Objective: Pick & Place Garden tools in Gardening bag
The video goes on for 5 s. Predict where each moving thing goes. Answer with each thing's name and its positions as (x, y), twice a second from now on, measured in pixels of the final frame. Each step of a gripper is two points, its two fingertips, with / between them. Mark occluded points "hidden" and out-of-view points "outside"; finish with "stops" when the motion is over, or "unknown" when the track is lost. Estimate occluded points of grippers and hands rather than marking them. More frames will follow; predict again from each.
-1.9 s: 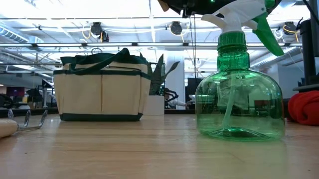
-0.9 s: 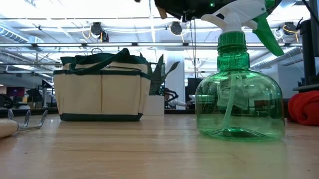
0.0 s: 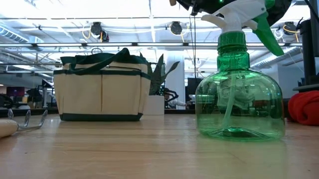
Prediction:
wooden-handled trowel: (172, 1) (172, 1) (171, 1) (168, 4) (163, 9) (152, 16) (140, 24) (133, 29) (124, 37) (117, 44) (110, 48)
robot's left gripper: outside outside outside outside (166, 3)/(166, 2) (154, 17)/(155, 17) (143, 26)/(143, 25) (134, 35)/(134, 35) (124, 46)/(123, 45) (115, 52)/(114, 52) (108, 55)/(107, 54)
robot's right gripper: outside outside outside outside (162, 6)/(164, 9) (162, 10)/(163, 13) stops

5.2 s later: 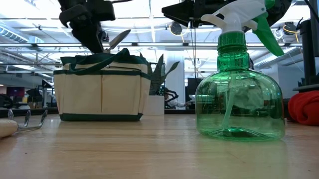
wooden-handled trowel: (108, 50) (101, 58) hidden hidden hidden hidden hidden hidden hidden hidden hidden
beige and green gardening bag: (102, 87) (102, 87) (100, 87) (96, 87) stops
robot's left gripper: (105, 60)/(103, 59) (99, 71)/(97, 70) (93, 81)/(91, 80) (95, 94)/(92, 93) (96, 100)/(94, 99) (96, 100)/(94, 99) (99, 99)/(96, 99) (101, 99)/(97, 99) (103, 99)/(98, 98) (103, 98)/(98, 97) (104, 97)/(99, 96)

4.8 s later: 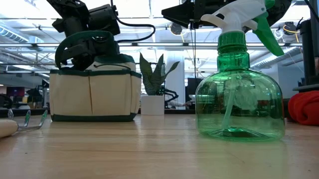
robot's left gripper: (103, 98)/(99, 97) (104, 94)/(100, 93) (107, 78)/(104, 75) (102, 67)/(97, 62) (94, 57)/(89, 50) (78, 57)/(73, 49) (60, 58)/(56, 50) (30, 57)/(26, 48) (5, 52)/(1, 41) outside outside

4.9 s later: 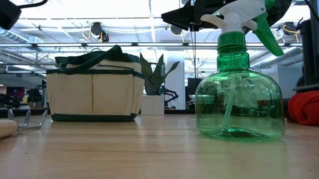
robot's right gripper: (161, 17)/(163, 20) (161, 17)/(163, 20) (161, 17)/(163, 20) (161, 17)/(163, 20) (161, 17)/(163, 20) (161, 17)/(163, 20) (161, 17)/(163, 20) (161, 17)/(163, 20) (162, 23)/(163, 26) (163, 31)/(164, 34) (163, 34)/(164, 36)

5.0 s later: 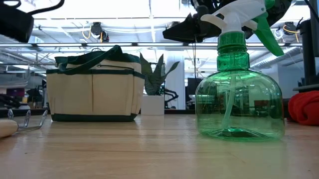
wooden-handled hand rake: (6, 84) (16, 72) (31, 55) (50, 51) (66, 50) (81, 47) (96, 43) (101, 45) (103, 53) (102, 57) (101, 59)
robot's left gripper: outside outside (38, 57)/(36, 54) (62, 53)/(60, 51) (76, 52)/(74, 50) (88, 45)/(86, 44) (104, 42)/(102, 41) (109, 45)/(108, 44) (111, 55)/(109, 55) (108, 59)/(106, 58) (105, 63)/(103, 62)

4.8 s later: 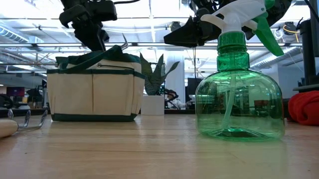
robot's left gripper: (106, 60)/(105, 59) (105, 69)/(103, 68) (100, 81)/(98, 81) (98, 90)/(96, 90) (97, 95)/(94, 95) (93, 103)/(90, 103) (94, 103)/(91, 103) (96, 103)/(90, 103) (96, 103)/(90, 103) (97, 97)/(93, 96) (101, 79)/(98, 78)

